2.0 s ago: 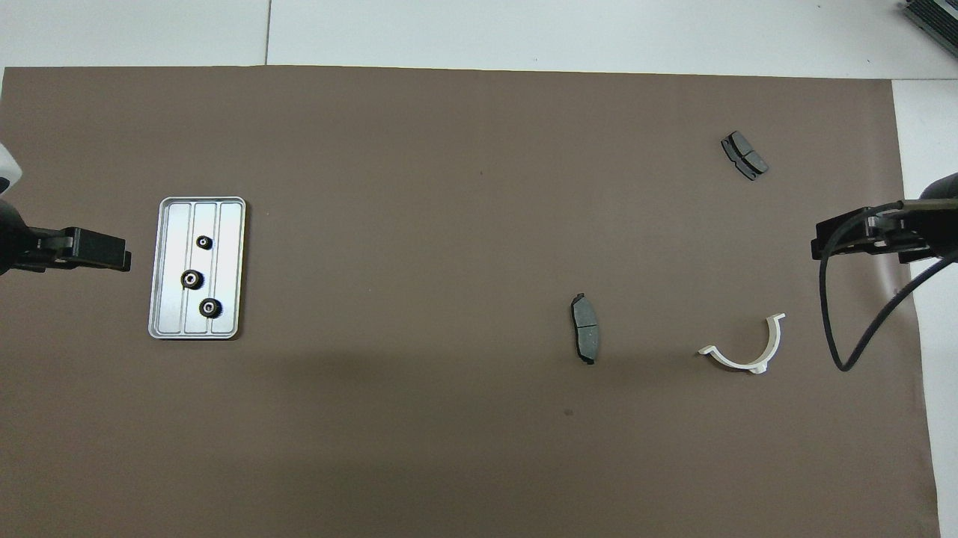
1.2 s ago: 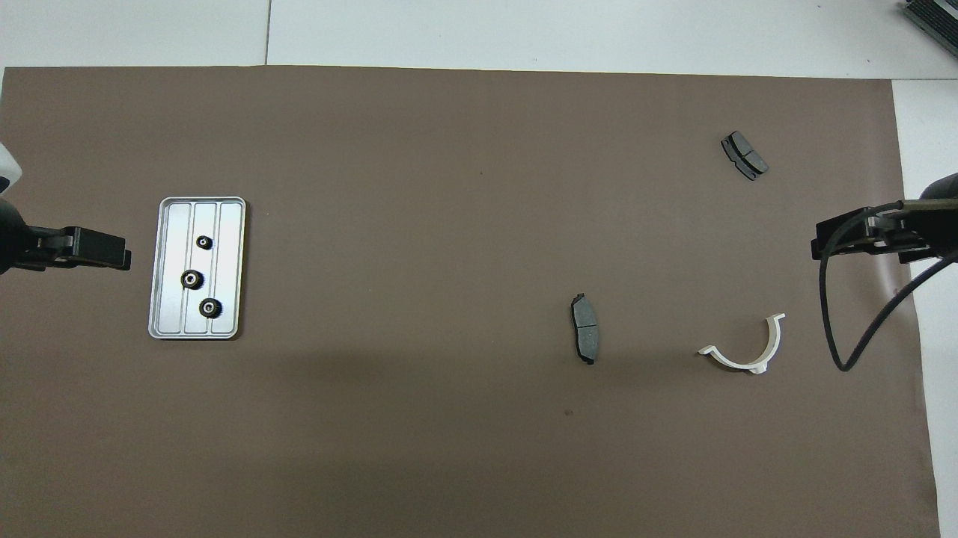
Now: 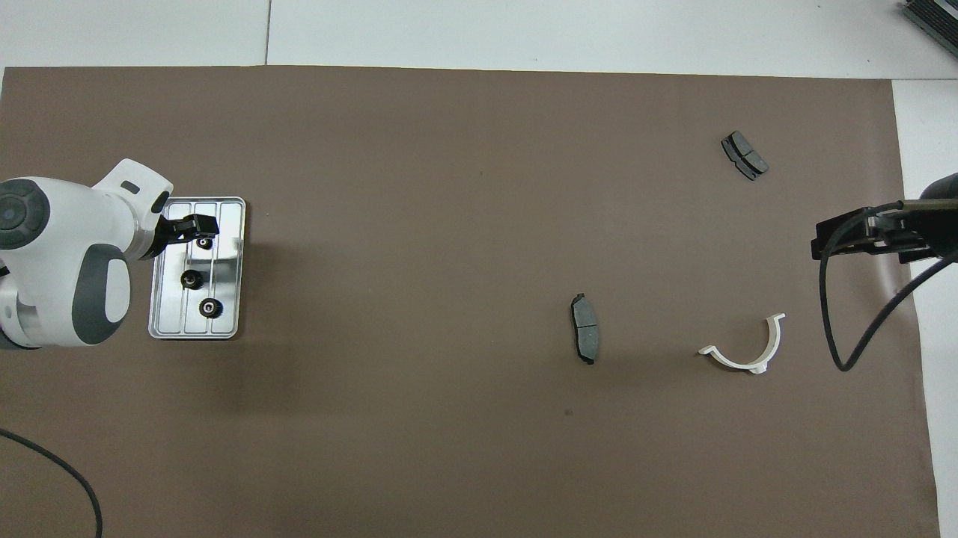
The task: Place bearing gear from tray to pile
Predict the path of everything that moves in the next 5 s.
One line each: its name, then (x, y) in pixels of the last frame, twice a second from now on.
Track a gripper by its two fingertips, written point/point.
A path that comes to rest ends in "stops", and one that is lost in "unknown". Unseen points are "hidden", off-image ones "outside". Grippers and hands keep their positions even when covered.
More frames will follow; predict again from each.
small black bearing gear: (204, 242) (204, 242) (204, 242) (204, 242) (188, 225) (306, 209) (398, 215) hidden hidden (452, 242) (452, 242)
robot's left gripper: (205, 230)/(151, 243) (212, 229)/(172, 239) (206, 231)/(184, 237) (202, 232)/(190, 235) (187, 215)/(175, 218) (306, 190)/(293, 195) (428, 212)/(417, 217) (450, 226)/(439, 231) (457, 225)/(429, 239) (393, 185)/(347, 215) (234, 179)/(188, 220)
robot's right gripper: (901, 252)/(819, 249) (901, 252)/(819, 249) (901, 252)/(819, 249) (899, 252)/(817, 249) (901, 252)/(819, 249) (897, 252)/(815, 250) (879, 252)/(797, 252) (873, 251)/(791, 252) (865, 245)/(786, 244) (823, 230)/(750, 230) (686, 181)/(621, 183)

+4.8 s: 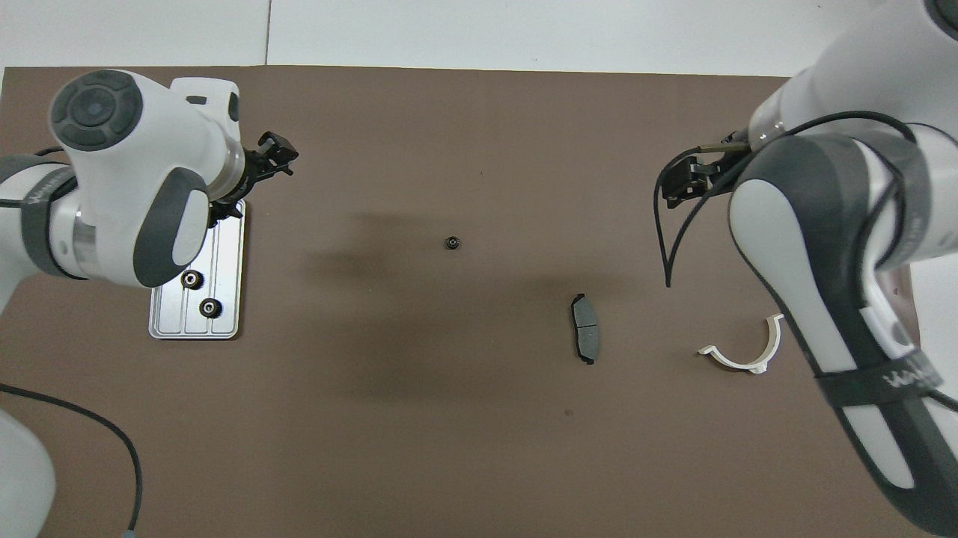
black bearing gear: (192, 279) (192, 279) (192, 279) (192, 279) (192, 279) (190, 278) (178, 264) (177, 263) (173, 256) (177, 229) (263, 189)
robot's left gripper: (281, 168)/(236, 208) (197, 215)/(152, 256) (206, 264)/(169, 299) (201, 273)/(170, 299) (200, 272)/(171, 296) (196, 274)/(181, 287) (186, 257)/(171, 269) (185, 254)/(170, 267) (183, 250)/(167, 263) (172, 215)/(154, 228) (286, 180)/(269, 192)
robot's right gripper: (739, 199)/(671, 200) (622, 161)/(560, 163) (519, 192)/(466, 195) (491, 204)/(437, 208) (487, 220)/(435, 227) (483, 222)/(436, 228) (474, 232)/(434, 238) (468, 234)/(439, 238) (460, 236)/(447, 237) (467, 232)/(454, 233) (549, 190)/(536, 192)

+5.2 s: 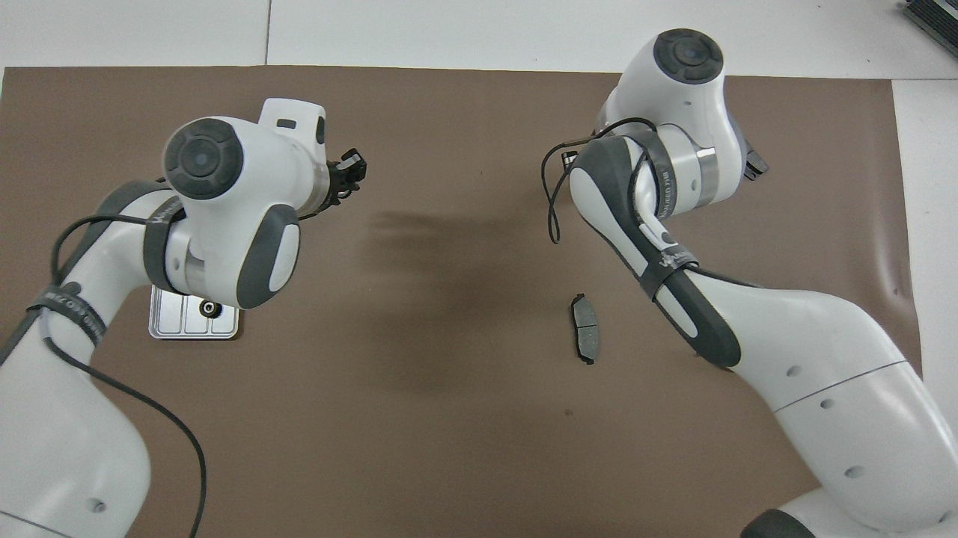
black bearing gear: (343, 190) hidden hidden hidden (465, 220) (465, 220) (465, 220) (465, 220) (465, 220) hidden hidden
robot's left gripper: (351, 182)/(336, 194) (450, 188)/(435, 200) (469, 207)/(455, 219) (479, 199)/(445, 228) (390, 159)/(354, 201) (233, 179)/(188, 218) (208, 254)/(160, 281) (220, 287)/(175, 308) (216, 295)/(188, 306) (220, 289)/(191, 299) (212, 291)/(199, 296)
robot's right gripper: (597, 176)/(584, 178) (683, 179)/(671, 181) (721, 203)/(708, 206) (730, 230)/(717, 233) (745, 229)/(708, 237) (668, 210)/(630, 218) (556, 205)/(522, 212) (499, 192)/(469, 197) (478, 202)/(449, 207) stops

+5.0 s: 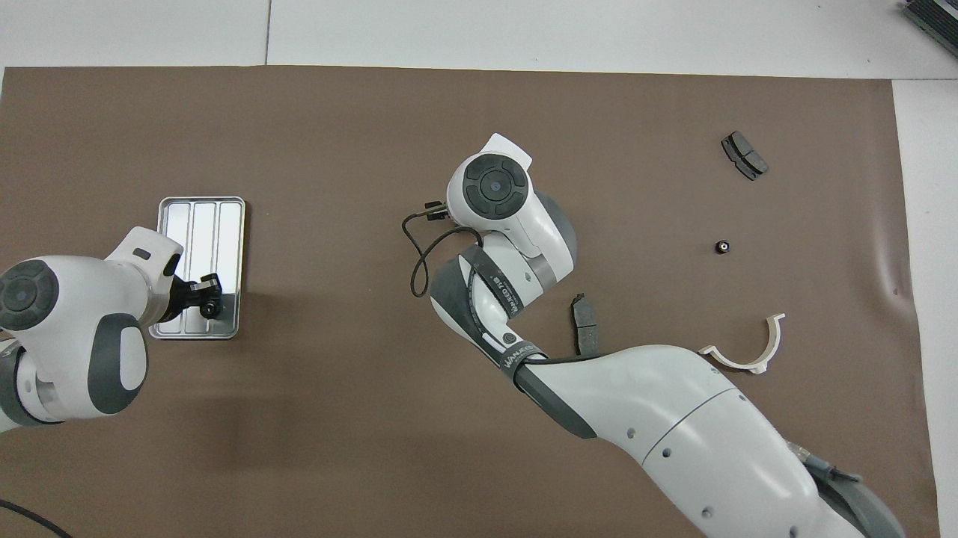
black bearing gear: (211, 308) (186, 278) (195, 233) (292, 195) (446, 220) (463, 225) (463, 227) (463, 227) (463, 227) hidden hidden
robot's left gripper: (212, 291)/(199, 296) (192, 264)/(178, 269) (171, 219)/(156, 226) (306, 171)/(292, 180) (444, 201)/(433, 209) (464, 206)/(451, 214) (469, 211)/(448, 225) (415, 175)/(372, 207) (292, 170)/(242, 198) (167, 197)/(110, 215) (57, 225)/outside
robot's right gripper: (479, 205)/(453, 210) (475, 207)/(457, 211) (495, 207)/(478, 210) (610, 161)/(594, 165) (667, 149)/(651, 153) (691, 155)/(675, 160) (695, 153)/(660, 164) (616, 171)/(579, 179) (509, 207)/(474, 212) (474, 206)/(442, 213) (479, 208)/(449, 215)

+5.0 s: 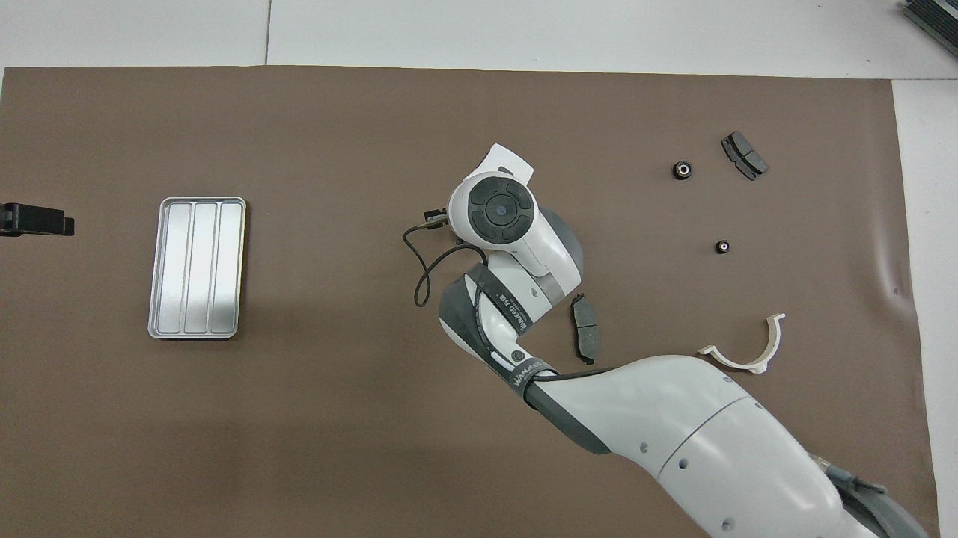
black bearing gear: hidden hidden hidden hidden (576, 185) hidden hidden hidden hidden (648, 236) (648, 236)
robot's left gripper: (62, 225)/outside (97, 214)/(19, 216) (132, 222)/(55, 226) (132, 226)/(55, 230) (118, 225)/(40, 231) (116, 227)/(39, 232) (108, 250)/(28, 249) (106, 257)/(25, 256) (93, 259)/(12, 259) (93, 259)/(12, 260) (86, 281)/(5, 283)
robot's right gripper: (479, 207)/(449, 214) (473, 213)/(449, 219) (469, 214)/(454, 218) (504, 199)/(490, 203) (592, 172)/(577, 176) (663, 192)/(648, 196) (657, 217)/(642, 221) (662, 219)/(634, 226) (695, 206)/(643, 218) (752, 201)/(689, 211) (795, 213)/(724, 220)

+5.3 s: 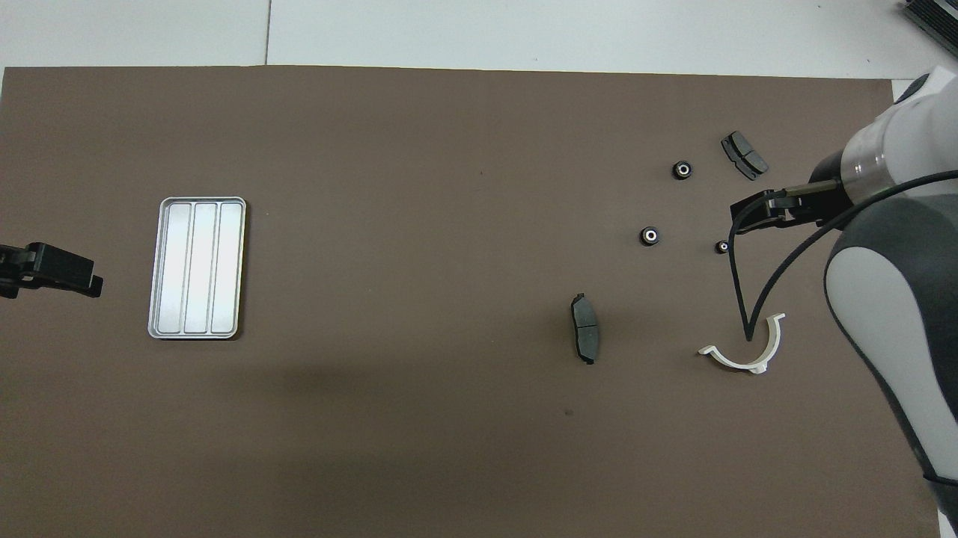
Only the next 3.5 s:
robot's left gripper: (91, 287)/(12, 289) (89, 288)/(9, 291) (98, 288)/(19, 289) (110, 293)/(32, 293) (114, 336)/(38, 339) (101, 334)/(23, 337) (79, 308)/outside (71, 294)/outside
robot's right gripper: (814, 216)/(739, 224) (843, 216)/(762, 224) (860, 226)/(780, 231) (867, 228)/(786, 232) (881, 231)/(801, 233) (892, 232)/(811, 232) (888, 229)/(807, 229) (886, 234)/(804, 229)

